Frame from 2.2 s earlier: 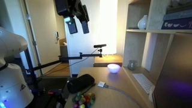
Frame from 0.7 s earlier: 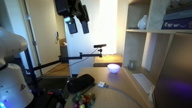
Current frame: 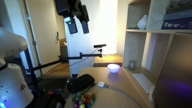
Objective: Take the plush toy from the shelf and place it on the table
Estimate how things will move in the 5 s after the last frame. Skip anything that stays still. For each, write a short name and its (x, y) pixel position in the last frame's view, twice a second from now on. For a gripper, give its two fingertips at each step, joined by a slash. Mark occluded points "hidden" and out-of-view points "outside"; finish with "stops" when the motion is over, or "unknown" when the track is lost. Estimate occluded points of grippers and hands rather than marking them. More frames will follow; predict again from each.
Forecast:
gripper: (75, 33)/(86, 33) (75, 33)/(86, 33) (82, 23)/(90, 25) (99, 6)/(102, 12) outside/(113, 5) outside/(121, 0) outside/(125, 3) outside/(126, 4) outside/(126, 5) outside outside

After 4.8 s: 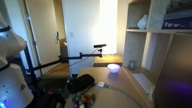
gripper: outside outside/(145, 3) outside/(143, 10) outside/(143, 10) (161, 2)/(147, 11) (169, 4)/(153, 12) outside/(159, 8) outside/(161, 5) outside/(160, 7) outside/(162, 8) outside/(162, 8)

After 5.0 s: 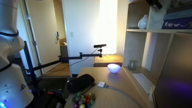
gripper: outside/(162, 8) outside/(161, 9) outside/(160, 9) outside/(160, 9) outside/(162, 8) outside/(161, 9) outside/(162, 9) outside/(170, 8) outside/(170, 9) outside/(170, 5) outside/(170, 8)

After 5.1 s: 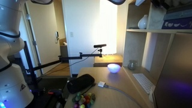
white and green plush toy: (179, 2) (179, 2) (179, 2) (179, 2) (179, 2) (178, 2) (176, 1) (172, 1) (163, 3) (154, 5) (147, 15)
gripper: outside/(170, 8) (186, 2)/(176, 7) (182, 4)/(181, 5) (181, 3)/(180, 4) (180, 5)/(178, 6) (177, 5)/(176, 5) (172, 1)/(171, 2) outside outside outside outside

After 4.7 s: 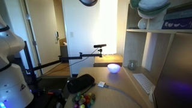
white and green plush toy: (151, 5) (145, 20) (138, 35) (136, 43) (117, 77) (98, 83) stops
gripper: outside outside (134, 19)/(133, 20) (130, 27)/(130, 28) (136, 24)/(128, 27) (139, 19)/(125, 26) stops

